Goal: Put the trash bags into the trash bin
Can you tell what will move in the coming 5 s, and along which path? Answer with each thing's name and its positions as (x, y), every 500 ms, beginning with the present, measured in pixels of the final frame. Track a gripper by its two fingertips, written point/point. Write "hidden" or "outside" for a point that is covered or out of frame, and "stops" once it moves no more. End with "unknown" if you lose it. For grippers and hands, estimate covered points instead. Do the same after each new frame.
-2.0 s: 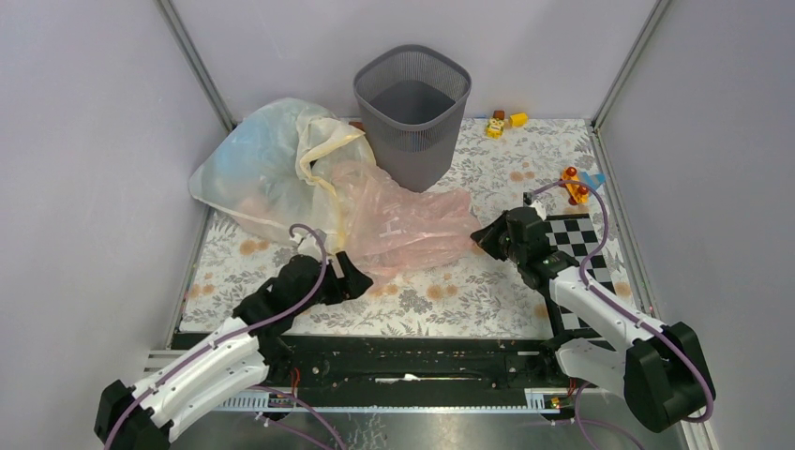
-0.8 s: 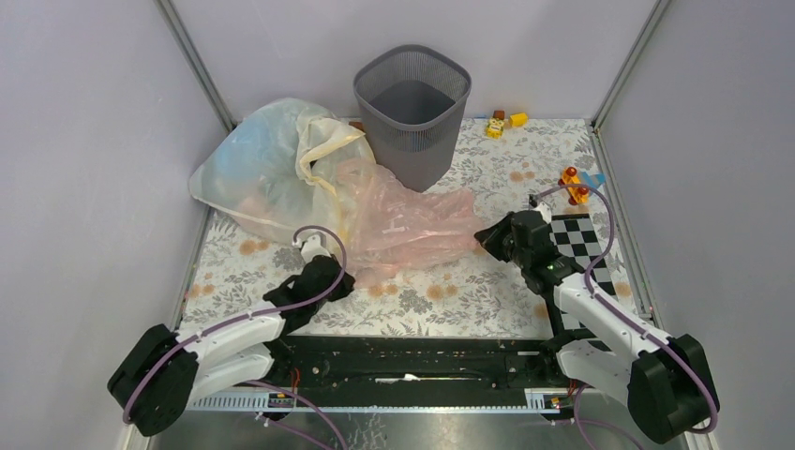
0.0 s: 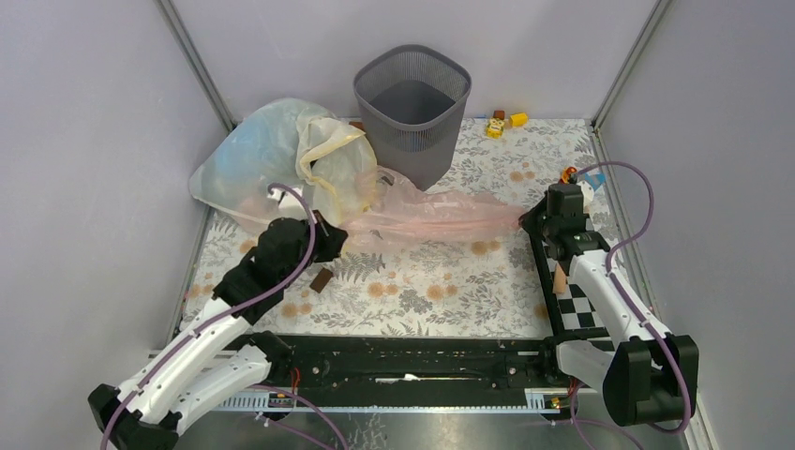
pink plastic trash bag: (422, 216) (443, 232) (457, 261) (462, 269) (457, 269) (457, 270) (456, 264) (451, 203) (423, 124) (406, 122) (403, 126)
robot's left gripper: (346, 233)/(346, 233) (430, 284)/(430, 284) (423, 312)/(449, 341) (368, 213)/(404, 218) (405, 203)/(436, 213) (419, 233)/(443, 241) (427, 254)/(427, 254) (430, 178)/(430, 178) (402, 103)/(402, 103) (387, 103)/(395, 101) (369, 97)/(394, 92)
robot's right gripper: (522, 218)/(523, 218) (511, 202)/(536, 218) (510, 205)/(539, 222) (522, 221)/(552, 241) (509, 257)/(533, 275) (504, 275)/(520, 287) (502, 261)/(502, 261) (504, 171)/(504, 171) (449, 81)/(449, 81) (419, 96)/(419, 96) (414, 85)/(438, 89)

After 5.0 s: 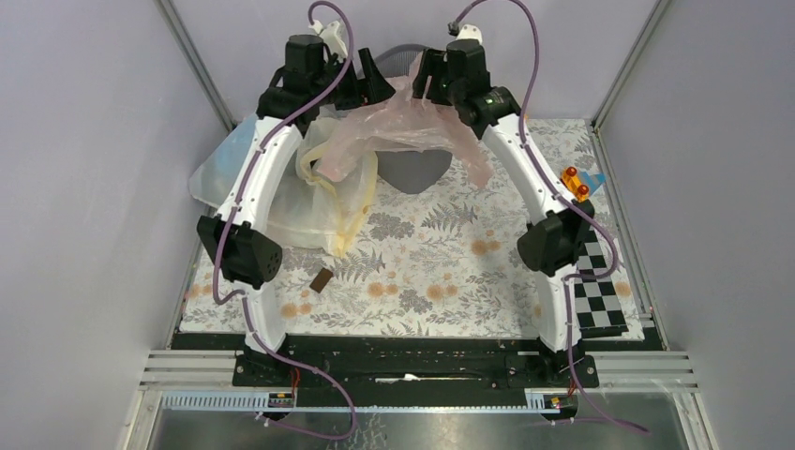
pink plastic trash bag: (402, 127) (401, 124) (400, 122) (406, 123) (417, 137) (431, 171) (435, 195) (432, 200) (430, 198) (430, 189) (439, 173)
gray slotted trash bin: (412, 117) (412, 117) (412, 117) (412, 118) (410, 132) (426, 168) (442, 196) (446, 203) stops
robot's left gripper: (368, 96)/(393, 90) (341, 94)/(373, 86) (313, 116)/(347, 108) (303, 134)/(338, 129) (325, 143)/(346, 141) (353, 161)/(354, 161) (360, 170)/(360, 170) (362, 163)/(362, 163) (363, 164)/(363, 164) (361, 160)/(361, 160) (363, 148)/(363, 148)
robot's right gripper: (414, 84)/(441, 88) (466, 72)/(496, 85) (451, 98)/(471, 110) (455, 100)/(465, 107) (462, 114)/(462, 114) (486, 137)/(486, 137) (489, 162)/(510, 167) (507, 133)/(546, 138) (506, 209)/(539, 172) (508, 191)/(508, 191) (516, 147)/(517, 147)

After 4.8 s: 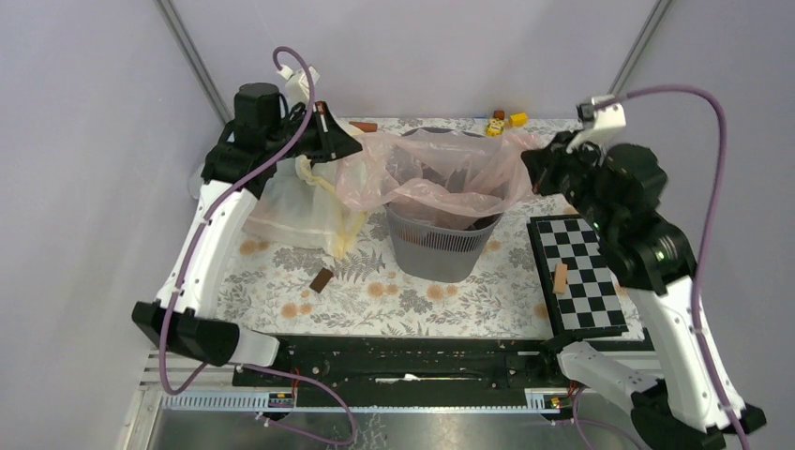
robot's left gripper: (361, 145)/(361, 145) (372, 135)/(372, 135) (385, 150)/(385, 150) (394, 170)/(394, 170) (367, 159)/(383, 153) (334, 163)/(349, 144) (356, 159)/(351, 131) (375, 152)/(371, 132) (374, 148)/(374, 148) (363, 168)/(363, 168) (368, 215)/(368, 215)
robot's right gripper: (523, 152)/(523, 152) (530, 139)/(531, 139) (526, 161)/(527, 161) (502, 191)/(502, 191) (515, 183)/(519, 184) (519, 181)/(524, 182) (518, 180)/(523, 182) (517, 182)/(523, 184) (517, 185)/(522, 187) (516, 197)/(524, 200) (506, 212)/(523, 219)

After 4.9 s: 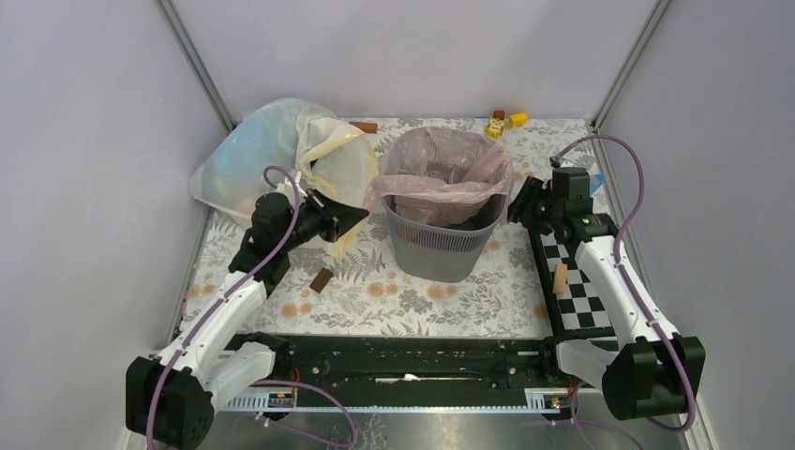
robot's left gripper: (367, 211)/(367, 211) (368, 214)/(368, 214) (352, 207)/(361, 197) (358, 202)/(382, 213) (353, 190)/(377, 206) (372, 190)/(379, 196) (373, 191)/(373, 191) (369, 217)/(369, 217) (381, 233)/(381, 233) (387, 242)/(387, 242) (377, 238)/(387, 249)
robot's right gripper: (505, 212)/(522, 218) (522, 190)/(550, 204) (525, 198)/(547, 203) (510, 212)/(531, 206) (508, 205)/(523, 198) (508, 198)/(508, 198) (508, 203)/(508, 203) (504, 225)/(504, 225) (497, 228)/(497, 228) (494, 233)/(494, 233) (491, 240)/(503, 235)

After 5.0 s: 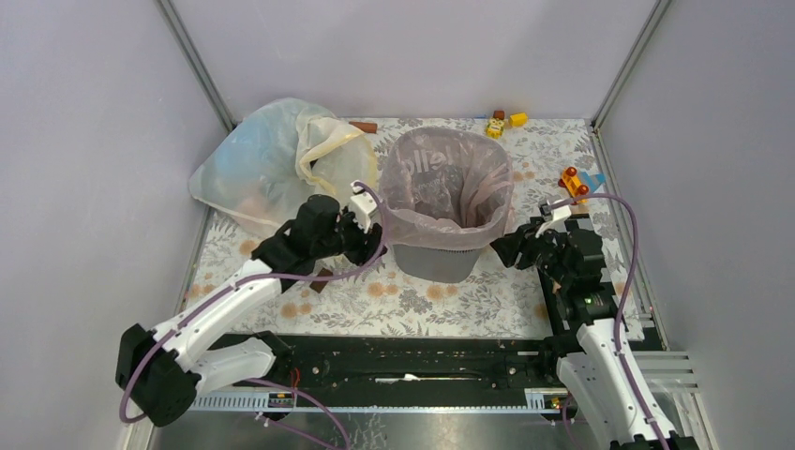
robot's left gripper: (375, 236)/(387, 249) (337, 203)/(366, 211) (356, 211)/(369, 206) (373, 212)/(379, 208) (384, 208)/(384, 208) (387, 184)/(387, 184) (387, 191)/(387, 191) (387, 194)/(387, 194) (387, 194)/(387, 194) (388, 196)/(388, 196) (392, 209)/(393, 208)
robot's right gripper: (490, 240)/(504, 235) (524, 216)/(555, 225) (505, 232)/(532, 240) (525, 224)/(553, 237) (533, 203)/(558, 217) (514, 197)/(532, 208) (509, 207)/(519, 216) (503, 214)/(512, 224) (515, 209)/(527, 217) (497, 229)/(498, 229) (493, 228)/(496, 231)

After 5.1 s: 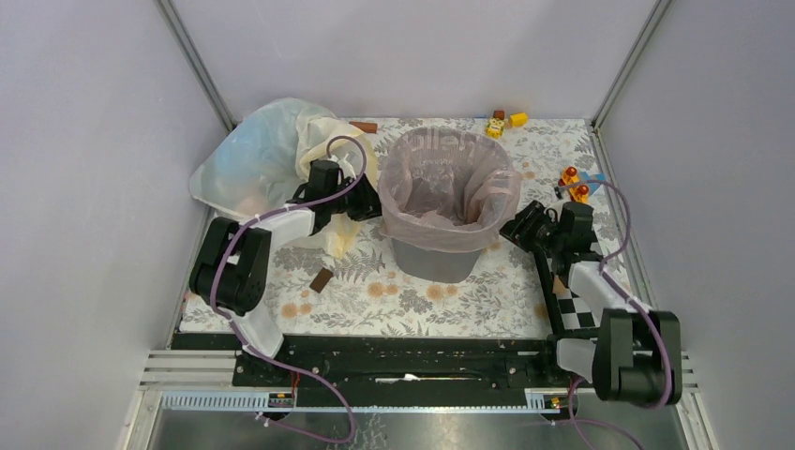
robot's left gripper: (387, 210)/(392, 207) (368, 197)/(382, 191) (368, 214)/(382, 208) (368, 216)/(382, 210) (370, 216)/(384, 210) (369, 215)/(384, 209) (363, 199)/(380, 193) (366, 200)/(382, 194) (371, 201)/(386, 195) (370, 201)/(386, 195) (337, 197)/(362, 196)
robot's right gripper: (494, 224)/(501, 230) (534, 191)/(544, 196) (512, 158)/(512, 158) (438, 191)/(438, 191) (441, 229)/(441, 229) (437, 250)/(437, 250) (434, 255)/(434, 255) (434, 256)/(434, 256) (435, 237)/(435, 237) (436, 213)/(436, 213) (438, 182)/(473, 167)

